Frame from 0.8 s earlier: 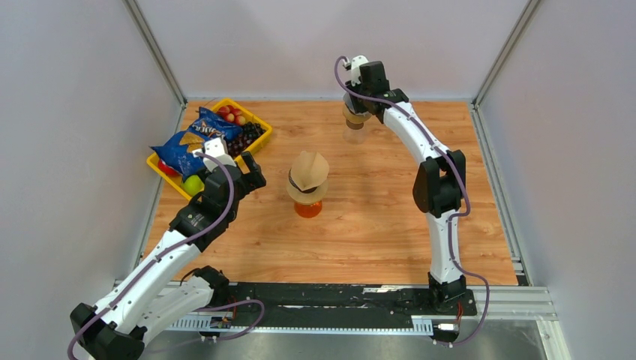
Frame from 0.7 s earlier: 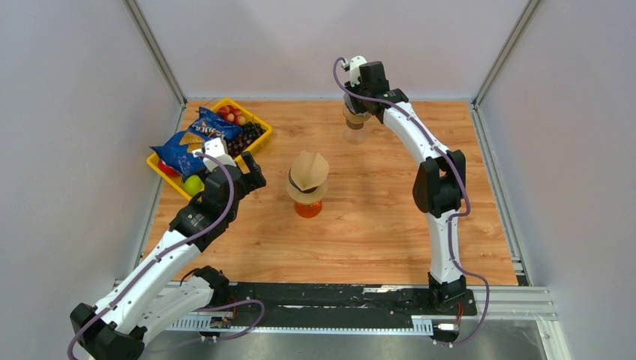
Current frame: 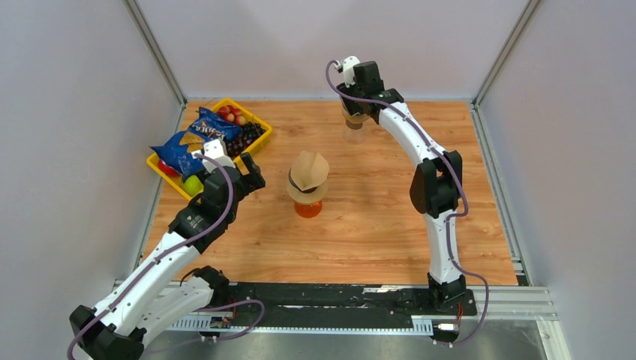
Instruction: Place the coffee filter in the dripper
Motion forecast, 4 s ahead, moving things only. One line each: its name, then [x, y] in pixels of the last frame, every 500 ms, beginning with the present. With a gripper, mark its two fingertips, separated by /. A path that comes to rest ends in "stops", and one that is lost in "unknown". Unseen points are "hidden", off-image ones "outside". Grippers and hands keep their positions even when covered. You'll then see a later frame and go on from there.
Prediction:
robot's left gripper: [229, 176]/[257, 167] [228, 177]/[256, 167] [228, 177]/[256, 167] [228, 177]/[256, 167] [229, 177]/[257, 168] [230, 177]/[259, 168] [231, 178]/[259, 168] [226, 180]/[254, 170] [219, 187]/[246, 176]
robot's right gripper: [352, 105]/[363, 98] [352, 104]/[364, 96] [351, 92]/[368, 84] [369, 96]/[387, 93] [363, 91]/[380, 90] [362, 87]/[379, 85] [357, 84]/[377, 81] [382, 84]/[414, 82] [438, 155]/[467, 171]

